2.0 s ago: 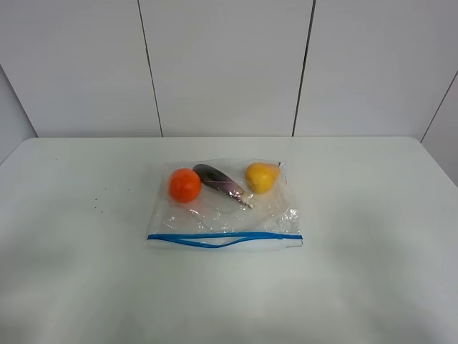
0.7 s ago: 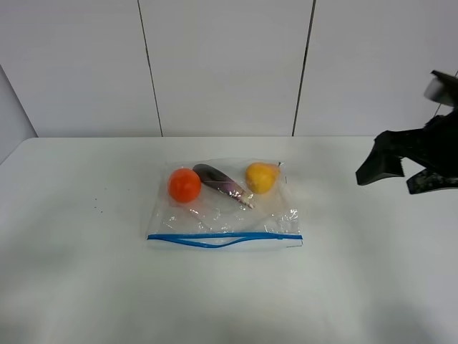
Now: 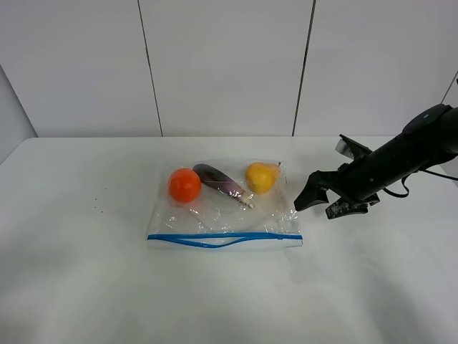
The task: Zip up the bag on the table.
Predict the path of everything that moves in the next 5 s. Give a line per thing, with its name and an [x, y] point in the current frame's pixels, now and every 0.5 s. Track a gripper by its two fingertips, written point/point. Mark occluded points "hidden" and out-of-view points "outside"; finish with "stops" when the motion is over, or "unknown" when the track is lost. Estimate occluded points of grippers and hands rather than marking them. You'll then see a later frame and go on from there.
clear zip bag with blue zipper holding produce: [225, 204] [225, 204] [225, 204] [225, 204] [224, 204] [224, 204] [222, 201] [219, 192] [217, 174] [215, 171] [211, 172]
right gripper: [296, 209]/[328, 216] [285, 212]/[307, 224] [278, 213]/[298, 226] [277, 216]/[292, 228] [276, 218]/[290, 229] [276, 220]/[287, 229] [280, 224]/[282, 227] [275, 208]/[277, 212] [274, 183]/[275, 188] [271, 179]/[272, 185] [263, 181]/[264, 187]

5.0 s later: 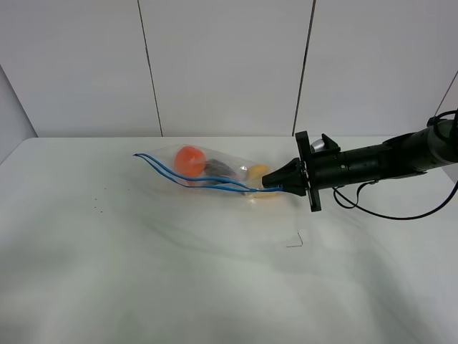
left gripper: outside outside outside outside [141, 170]/[123, 134] [187, 178]/[170, 145] [233, 185]/[217, 157] [262, 189]/[248, 165] [261, 188]/[250, 168] [261, 186]/[252, 169] [263, 185]/[256, 170]
right gripper: [262, 181]/[263, 187] [261, 179]/[263, 185] [261, 178]/[263, 183] [261, 178]/[263, 183] [261, 177]/[263, 183] [261, 175]/[263, 181] [261, 173]/[263, 179] stops

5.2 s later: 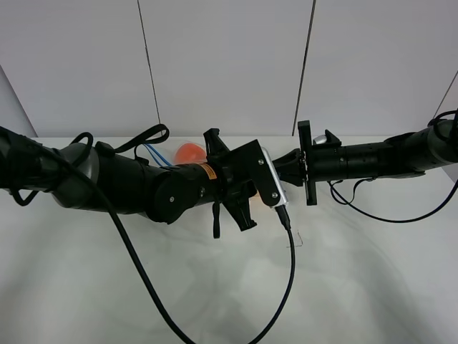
left gripper: [264, 185]/[257, 171] [261, 183]/[256, 171] [259, 178]/[258, 174] [256, 174]/[256, 172] [241, 165]/[240, 163] [211, 152]/[210, 150] [183, 144]/[182, 142] [167, 141]/[166, 139] [157, 140]/[156, 138] [152, 140]/[151, 137] [147, 143]/[143, 133]

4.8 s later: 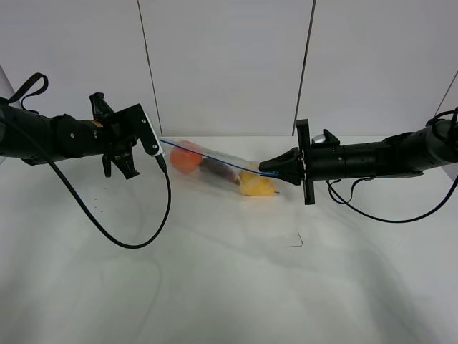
left gripper: [151, 141]/[149, 136] [142, 147]/[135, 127] [125, 143]/[110, 117] [113, 167]/[91, 155] [102, 191]/[72, 194] [86, 195]/[46, 197] [68, 213]/[23, 214] [14, 270]/[1, 270] outside outside outside

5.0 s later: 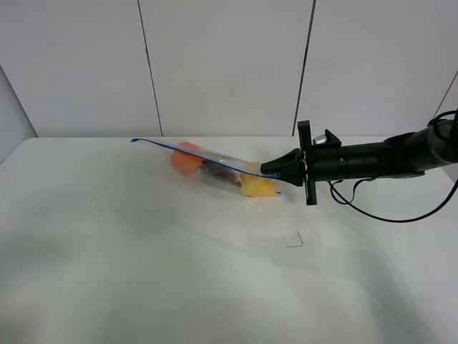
clear zip bag with blue zipper holding produce: [213, 168] [213, 168] [208, 176] [206, 200] [205, 211] stops
right gripper: [260, 168]/[261, 173] [260, 168]/[261, 173] [257, 161]/[270, 200] [303, 165]/[336, 181] [333, 168]/[378, 170] [365, 186]/[422, 188] [400, 225]/[447, 227] [438, 280]/[457, 283] [451, 280]/[457, 283] outside outside

